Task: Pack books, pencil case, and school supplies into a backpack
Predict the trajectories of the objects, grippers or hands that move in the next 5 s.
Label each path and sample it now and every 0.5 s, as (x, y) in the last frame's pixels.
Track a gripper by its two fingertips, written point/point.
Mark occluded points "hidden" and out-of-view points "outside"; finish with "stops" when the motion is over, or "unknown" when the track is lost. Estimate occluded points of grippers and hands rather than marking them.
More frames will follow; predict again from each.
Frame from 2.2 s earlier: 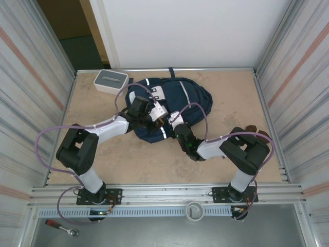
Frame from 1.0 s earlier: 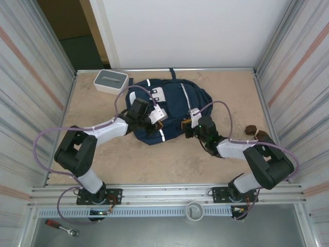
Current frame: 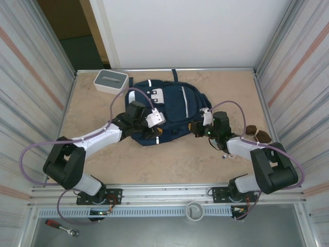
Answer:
navy blue backpack: (166, 110) (164, 111) (162, 111) (160, 111) (159, 111) (158, 111) (156, 111) stops
left gripper: (162, 130)/(161, 132) (177, 130)/(176, 132) (168, 130)/(167, 133) (164, 133)/(163, 135) (170, 133)/(170, 136) (172, 132)/(171, 135) (167, 132)/(167, 135) (162, 131)/(162, 134) stops
right gripper: (189, 128)/(189, 125) (184, 130)/(184, 127) (187, 129)/(187, 127) (187, 128)/(187, 126) (184, 130)/(184, 128) (182, 131)/(181, 128) (180, 130)/(180, 128) stops

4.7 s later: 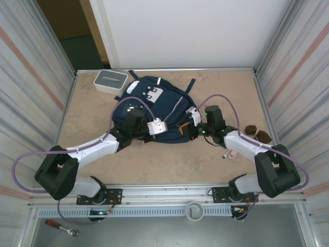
navy blue backpack: (154, 110) (154, 110) (154, 110) (154, 111) (154, 113) (154, 115) (154, 117) (153, 119) (154, 121) (156, 121) (157, 122)
left gripper: (160, 131)/(160, 134) (160, 131)/(160, 134) (160, 131)/(159, 134) (161, 129)/(162, 138) (167, 126)/(169, 140) (173, 131)/(173, 135) (174, 131)/(174, 135) (175, 132)/(174, 135) (173, 133)/(172, 136) (166, 136)/(165, 138) (165, 136)/(164, 139)

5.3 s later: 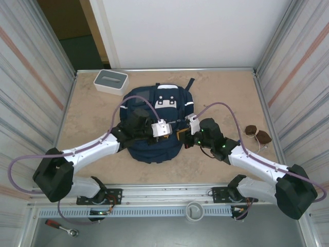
navy blue backpack: (157, 122) (155, 123) (155, 124) (155, 124) (155, 124) (155, 124) (155, 124) (155, 124) (156, 124) (165, 120) (170, 109)
left gripper: (169, 134)/(168, 136) (161, 130)/(159, 132) (158, 131)/(157, 133) (158, 131)/(157, 133) (158, 131)/(157, 133) (158, 131)/(157, 133) (158, 131)/(157, 133) (158, 131)/(156, 133) (159, 132)/(158, 134) (161, 131)/(159, 133) (144, 115)/(143, 117)
right gripper: (177, 135)/(177, 132) (186, 124)/(186, 121) (190, 122)/(190, 119) (181, 126)/(180, 123) (179, 128)/(178, 125) (179, 126)/(178, 124) (182, 124)/(182, 122) (190, 120)/(190, 117) (189, 110)/(190, 107) (196, 121)/(196, 118) (182, 136)/(182, 133)

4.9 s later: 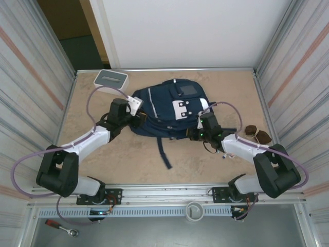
left gripper: (147, 116)/(145, 118) (149, 117)/(147, 119) (157, 122)/(154, 122) (159, 125)/(155, 125) (151, 126)/(148, 128) (151, 125)/(149, 129) (152, 122)/(151, 128) (149, 120)/(148, 126) (148, 121)/(147, 125) stops
right gripper: (187, 134)/(187, 131) (179, 134)/(179, 131) (178, 130)/(178, 127) stops

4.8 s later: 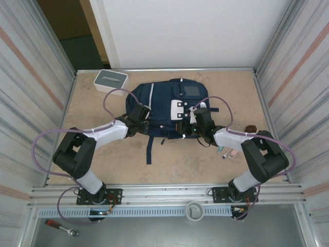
left gripper: (149, 123)/(147, 126) (147, 122)/(145, 125) (145, 121)/(144, 124) (146, 124)/(145, 127) (147, 127)/(146, 130) (153, 132)/(151, 135) (159, 137)/(157, 139) (161, 137)/(159, 140) (162, 137)/(160, 140) stops
right gripper: (176, 128)/(176, 125) (177, 128)/(177, 125) (177, 128)/(177, 125) (180, 129)/(180, 126) (182, 130)/(183, 127) (188, 126)/(189, 123) (191, 120)/(192, 117) (183, 122)/(183, 119) (180, 122)/(180, 119) (179, 121)/(180, 117) (179, 119)/(179, 116)

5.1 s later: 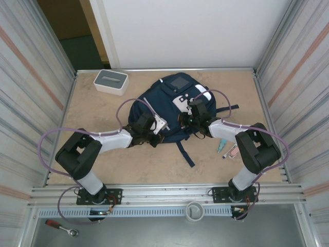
left gripper: (164, 137)/(162, 139) (160, 136)/(158, 138) (156, 133)/(154, 135) (159, 132)/(157, 134) (158, 133)/(157, 136) (159, 135)/(157, 137) (162, 136)/(160, 138) (169, 136)/(167, 139) (172, 136)/(170, 139) (165, 135)/(163, 138) (174, 137)/(172, 140)
right gripper: (178, 119)/(179, 116) (178, 118)/(178, 115) (178, 117)/(178, 114) (186, 126)/(187, 122) (186, 132)/(187, 129) (192, 125)/(192, 122) (195, 123)/(195, 120) (192, 129)/(193, 126) (192, 133)/(193, 130) (196, 129)/(197, 126) (197, 126)/(198, 122)

